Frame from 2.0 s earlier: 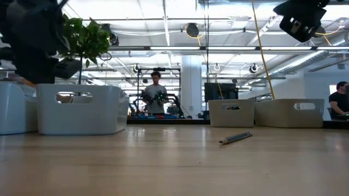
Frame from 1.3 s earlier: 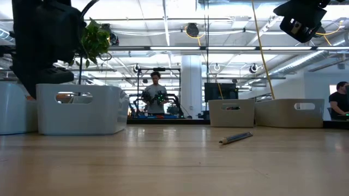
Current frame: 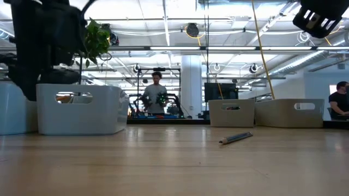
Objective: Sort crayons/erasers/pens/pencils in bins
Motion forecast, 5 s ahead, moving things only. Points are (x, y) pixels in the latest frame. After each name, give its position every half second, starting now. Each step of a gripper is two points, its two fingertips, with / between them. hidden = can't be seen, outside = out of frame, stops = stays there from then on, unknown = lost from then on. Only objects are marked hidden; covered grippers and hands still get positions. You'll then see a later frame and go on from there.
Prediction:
dark blue pencil: (236, 138) (236, 138) (236, 138) (236, 138) (236, 138) (236, 138) (236, 138) (236, 138) (230, 136) (221, 135) (215, 133)
robot's left gripper: (34, 102)/(44, 106) (41, 114)/(43, 114) (44, 100)/(46, 100) (12, 108)/(17, 110) (58, 78)/(71, 76) (163, 18)/(175, 3) (242, 83)/(267, 75) (234, 115)/(262, 110) (222, 137)/(248, 138) (222, 142)/(225, 142) (214, 135)/(223, 136)
robot's right gripper: outside/(302, 0) outside outside outside outside outside/(335, 0) outside outside outside outside outside

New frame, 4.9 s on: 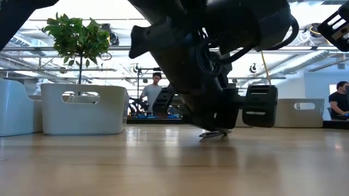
dark blue pencil: (215, 133) (214, 134) (215, 134) (217, 133) (220, 126) (222, 119) (225, 112) (216, 72) (169, 38) (109, 32) (76, 41)
robot's left gripper: (215, 135)/(223, 137) (207, 140)/(222, 142) (216, 143)/(218, 143) (218, 142)/(220, 142) (220, 138)/(221, 139) (225, 137)/(227, 138) (237, 117)/(240, 117) (234, 80)/(236, 80) (177, 38)/(179, 38) (120, 29)/(121, 29) (54, 62)/(54, 62)
robot's right gripper: outside outside outside outside outside outside/(327, 18) outside/(321, 16) outside/(317, 17) outside/(316, 12) outside/(308, 9) outside/(298, 13)

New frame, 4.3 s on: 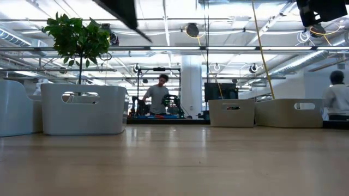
dark blue pencil: (131, 26) (76, 41) hidden hidden hidden hidden hidden hidden hidden hidden hidden
robot's left gripper: (134, 29)/(137, 29) (88, 45)/(88, 45) (23, 86)/(23, 86) (60, 43)/(60, 43) outside outside outside (99, 1)/(99, 1) (98, 17)/(98, 16) (90, 32)/(90, 32) (86, 54)/(85, 54)
robot's right gripper: outside/(312, 7) outside/(305, 11) outside/(296, 15) outside outside outside outside outside (266, 24)/(266, 25) (271, 37)/(271, 37) (272, 58)/(272, 58)

